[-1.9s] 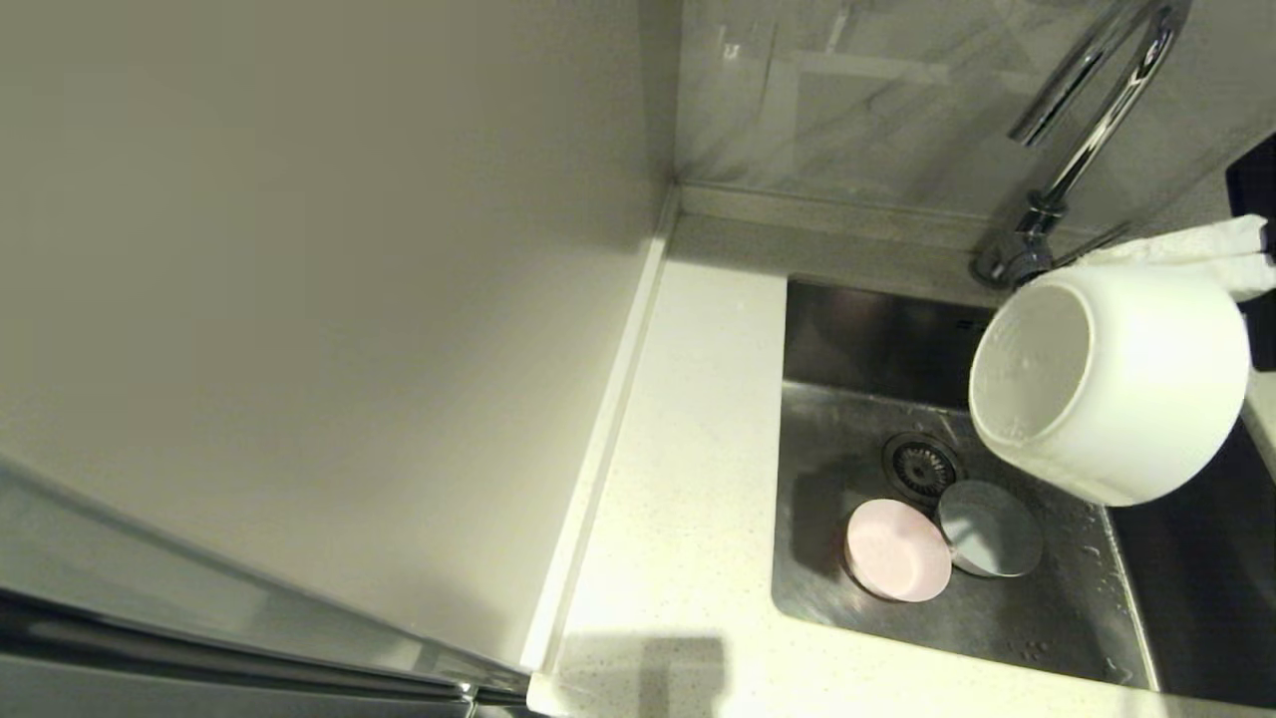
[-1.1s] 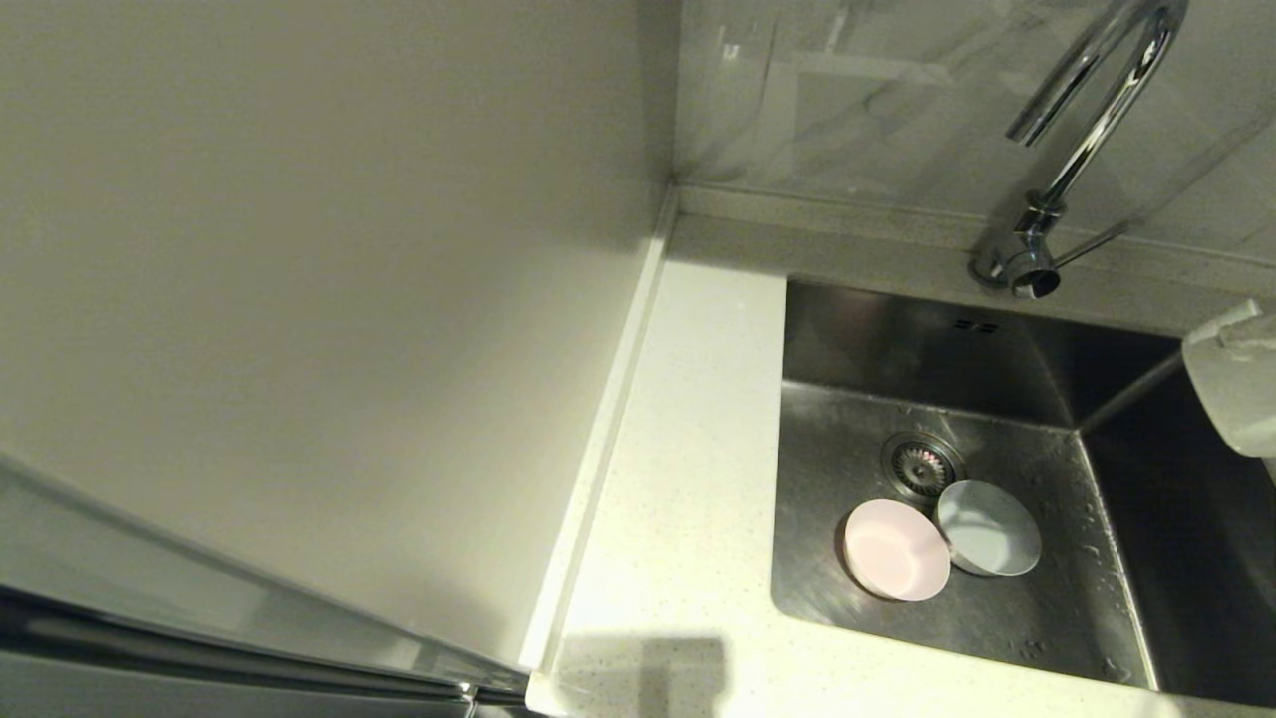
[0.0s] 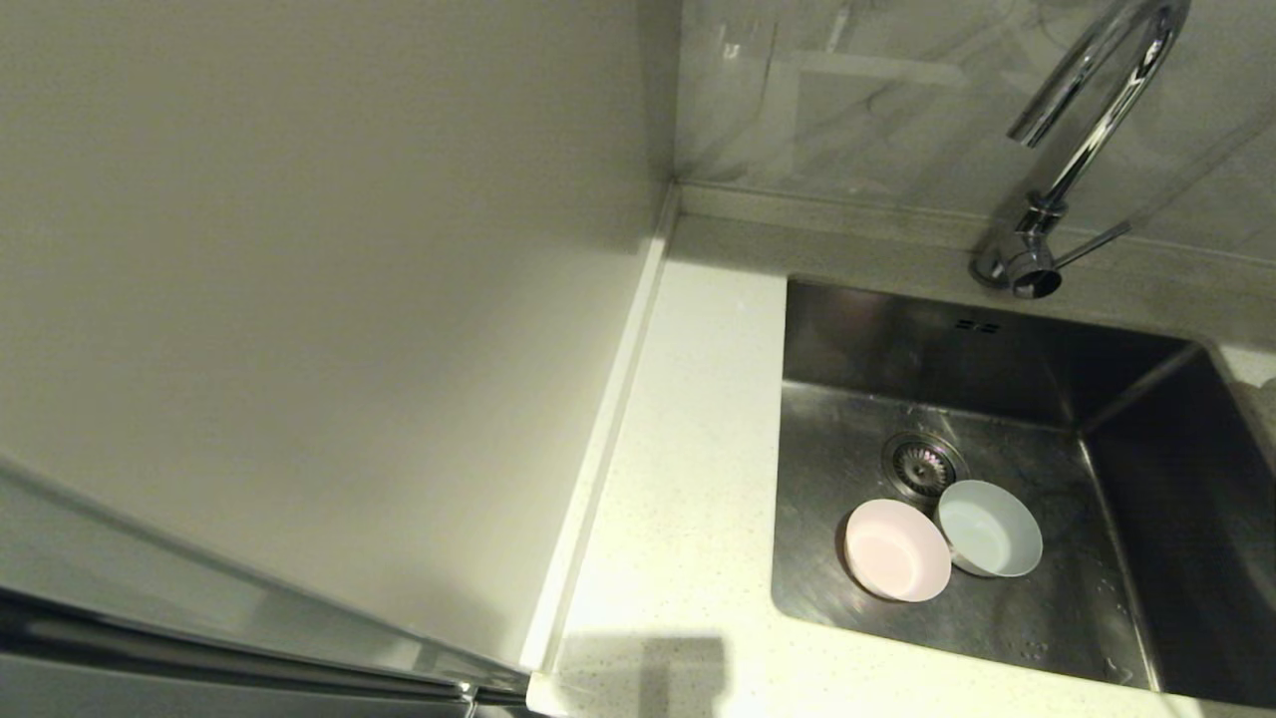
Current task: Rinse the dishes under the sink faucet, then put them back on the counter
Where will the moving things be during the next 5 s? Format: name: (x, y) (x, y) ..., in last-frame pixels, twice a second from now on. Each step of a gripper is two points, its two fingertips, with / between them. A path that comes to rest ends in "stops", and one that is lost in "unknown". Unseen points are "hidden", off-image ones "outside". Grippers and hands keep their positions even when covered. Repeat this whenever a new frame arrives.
robot's right gripper: outside outside (1259, 358)/outside (1067, 427)/(1153, 402) (975, 444)/(1061, 423) (971, 521)/(1064, 504) (913, 481)/(1003, 481) (926, 494)/(1018, 515) (904, 487)/(989, 509) (911, 488)/(991, 513) (926, 498)/(986, 517)

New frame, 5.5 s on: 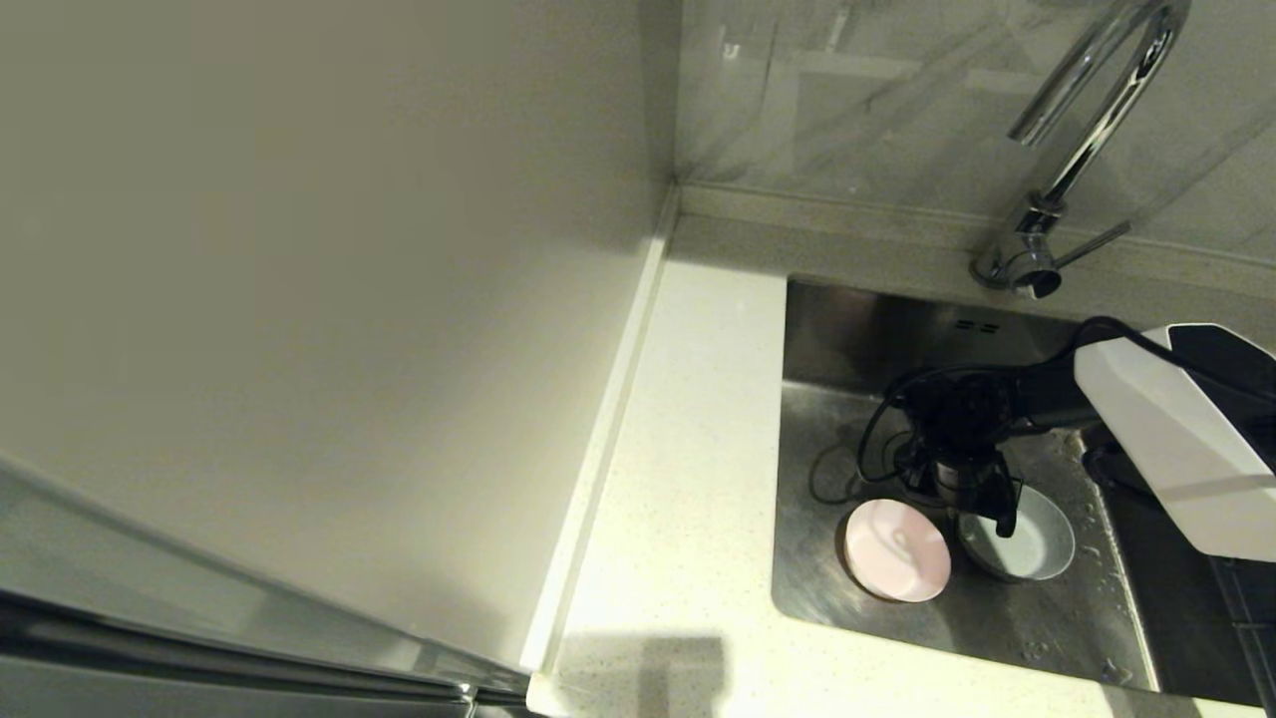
light blue bowl: (1017, 533) (1060, 477) (1077, 409) hidden hidden hidden hidden hidden hidden hidden hidden
robot's right gripper: (959, 507)/(961, 507) (988, 460)/(990, 461) (1043, 347)/(1045, 348) (1087, 184)/(1087, 188) (1096, 250)/(1096, 255) (1251, 421)/(1253, 423) outside outside outside outside outside

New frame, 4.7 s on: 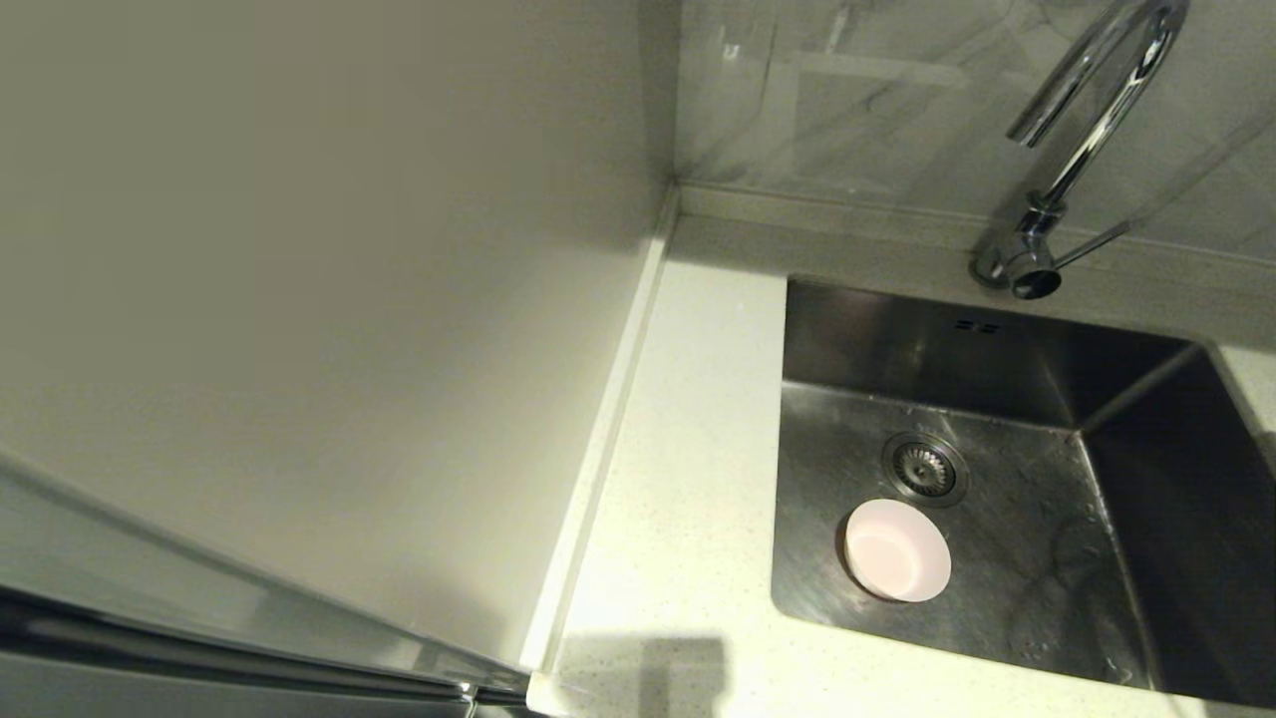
pink bowl: (897, 550) (897, 550) (897, 550) (897, 550) (897, 550) (897, 550) (897, 550) (897, 550) (918, 519) (950, 472) (1042, 417)
robot's right gripper: outside outside (1169, 439)/(1266, 411) (1037, 485)/(1104, 442) (998, 513)/(1061, 469) (930, 529)/(987, 479) (909, 544)/(965, 495) (906, 539)/(949, 506) (924, 524)/(926, 523) (955, 472)/(957, 471) (1072, 414)/(1075, 414)

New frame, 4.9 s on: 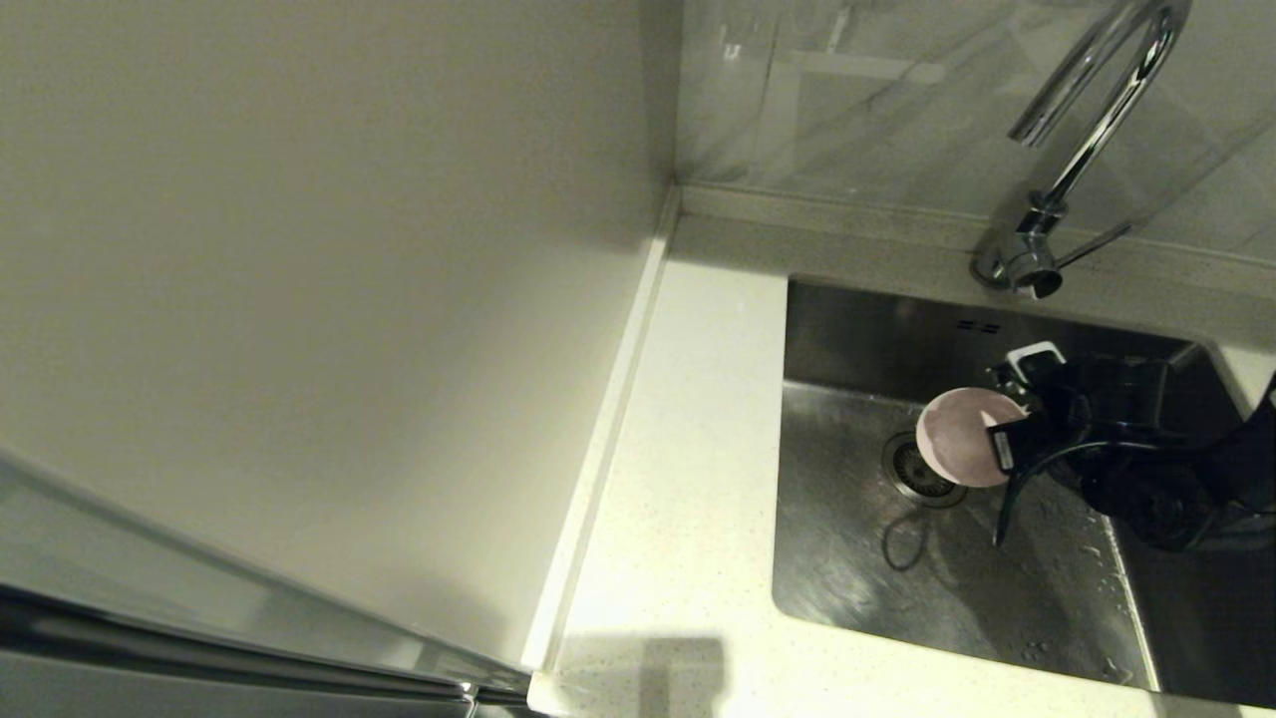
pink bowl: (973, 437) (1216, 369) hidden hidden hidden hidden hidden hidden hidden hidden hidden
robot's right gripper: (1022, 421)/(1024, 420) outside outside outside outside outside stops

